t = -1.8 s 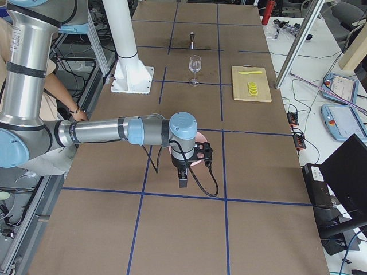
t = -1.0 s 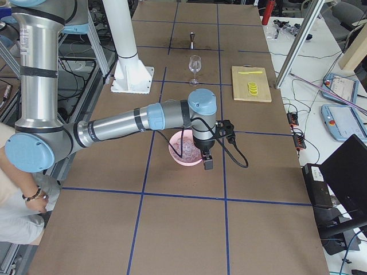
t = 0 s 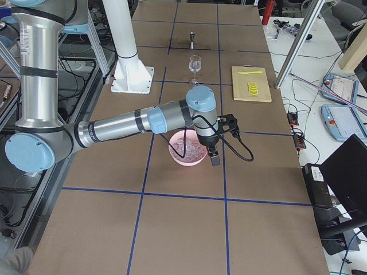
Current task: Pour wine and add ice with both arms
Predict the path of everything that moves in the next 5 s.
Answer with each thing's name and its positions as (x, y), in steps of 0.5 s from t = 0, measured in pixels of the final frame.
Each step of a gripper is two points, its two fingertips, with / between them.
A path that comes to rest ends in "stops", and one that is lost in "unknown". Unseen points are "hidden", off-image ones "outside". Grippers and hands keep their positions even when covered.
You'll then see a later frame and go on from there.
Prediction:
robot's left gripper: outside outside/(215, 4) (216, 9)/(210, 13) (211, 21)/(206, 26) (203, 30)/(199, 35) (197, 35)/(194, 40) (194, 38)/(191, 43) (193, 39)/(190, 44) (192, 41)/(190, 46) (192, 44)/(191, 46) (191, 44)/(190, 47)

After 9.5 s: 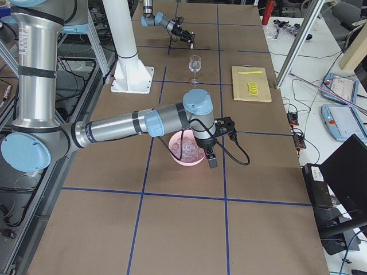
steel jigger: (192, 41) (194, 39) (196, 37) (197, 36) (199, 38) (200, 43) (200, 46) (200, 48) (200, 48) (200, 47) (202, 46)
robot's left gripper: (192, 45)/(191, 46) (192, 45)/(192, 46) (195, 38)/(194, 39) (198, 37)/(197, 39) (199, 40)/(198, 42) (201, 46)/(200, 48) (201, 50)/(199, 53) (200, 53)/(199, 56) (201, 54)/(199, 56) (202, 51)/(200, 54) (203, 48)/(202, 51)
robot's right gripper: (208, 148)/(213, 166) (208, 148)/(213, 166) (208, 148)/(213, 166) (207, 149)/(213, 167) (207, 149)/(212, 168) (205, 150)/(211, 169) (204, 152)/(209, 171) stops

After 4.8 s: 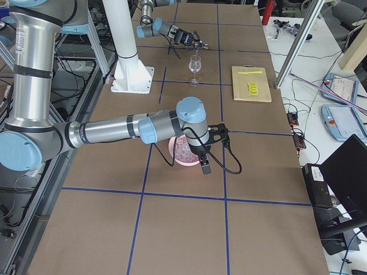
steel jigger: (201, 46) (202, 45) (203, 45) (203, 45) (202, 46) (201, 43) (201, 38) (201, 33) (200, 29) (198, 25) (197, 27)
robot's left gripper: (203, 49)/(201, 52) (204, 48)/(202, 51) (204, 47)/(203, 50) (203, 49)/(202, 51) (202, 49)/(201, 52) (202, 47)/(201, 50) (202, 37)/(201, 40) (202, 35)/(201, 38) (200, 31)/(199, 34) (198, 27)/(197, 30) (193, 32)/(192, 34)

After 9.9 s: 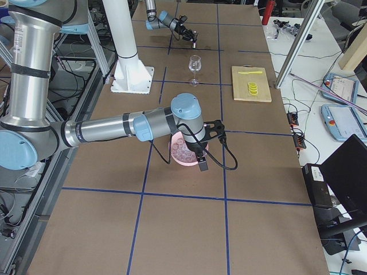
robot's left gripper: (195, 44)/(194, 46) (195, 44)/(193, 46) (195, 41)/(192, 45) (198, 34)/(194, 39) (199, 25)/(195, 30) (214, 11)/(209, 19) outside/(228, 2) outside outside outside outside
robot's right gripper: (200, 150)/(205, 169) (200, 150)/(205, 169) (200, 150)/(205, 168) (200, 150)/(205, 168) (200, 150)/(205, 168) (200, 150)/(205, 169) (200, 150)/(205, 169) (201, 150)/(205, 169) (201, 145)/(205, 164) (195, 135)/(200, 152) (190, 133)/(192, 149)

